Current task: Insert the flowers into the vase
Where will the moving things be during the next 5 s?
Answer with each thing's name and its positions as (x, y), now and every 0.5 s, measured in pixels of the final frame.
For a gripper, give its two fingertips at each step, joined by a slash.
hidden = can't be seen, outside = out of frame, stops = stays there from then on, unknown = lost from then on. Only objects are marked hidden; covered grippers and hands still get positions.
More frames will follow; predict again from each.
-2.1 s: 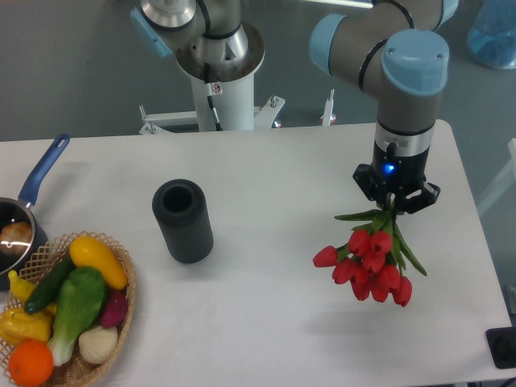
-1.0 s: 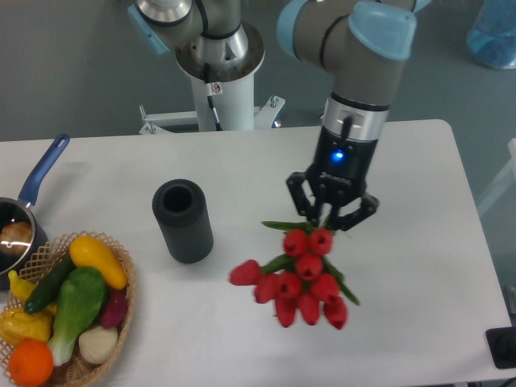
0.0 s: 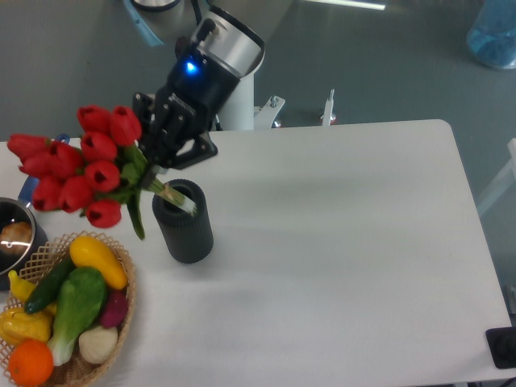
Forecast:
red tulip bouquet: (95, 169) (79, 157) (83, 165) (90, 171) (97, 182) (104, 188) (112, 190) (119, 191) (127, 193) (131, 198) (135, 202)
gripper: (132, 181)/(132, 181) (114, 169)/(114, 169) (120, 174)/(120, 174) (127, 178)/(127, 178) (134, 188)/(134, 188) (140, 191)/(140, 191) (144, 193)/(144, 193) (146, 192)/(146, 192) (154, 194)/(154, 194) (157, 203)/(157, 203) (159, 203)/(159, 203)

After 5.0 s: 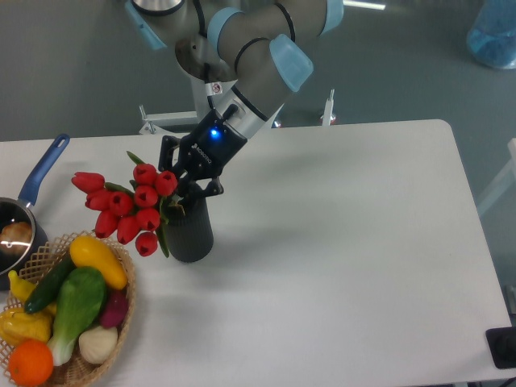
red tulip bouquet: (135, 202) (137, 200) (135, 194) (141, 192) (146, 192) (143, 191) (150, 192) (156, 193) (159, 194) (158, 192) (157, 188)
dark ribbed cylindrical vase: (184, 220) (185, 218) (185, 216) (187, 214) (188, 214) (189, 214) (191, 215) (194, 214) (196, 214) (198, 218) (203, 224)
gripper: (159, 203)/(159, 203) (162, 201)/(162, 201) (162, 196)/(162, 196) (161, 194)/(161, 194) (171, 197)/(171, 197) (170, 199)/(170, 199) (171, 198)/(171, 198) (181, 198)/(180, 197) (186, 202)/(179, 195) (191, 206)/(177, 191) (191, 205)/(175, 189)

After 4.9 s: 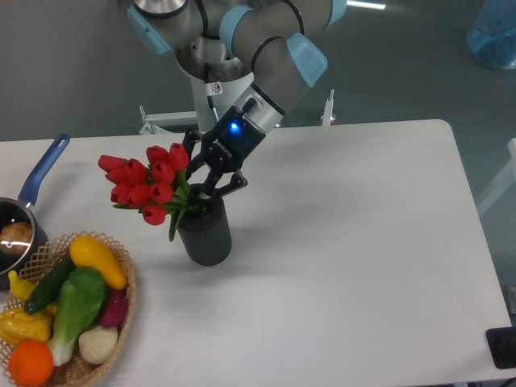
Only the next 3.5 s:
red tulip bouquet: (156, 187) (166, 193) (178, 200) (184, 195) (187, 187) (187, 178) stops
gripper: (190, 205)/(175, 189) (202, 207)/(186, 192) (209, 212)/(192, 196) (224, 215)/(192, 185) (236, 213)/(199, 181) (290, 202)/(246, 175) (333, 187)/(285, 167) (425, 152)/(376, 144)

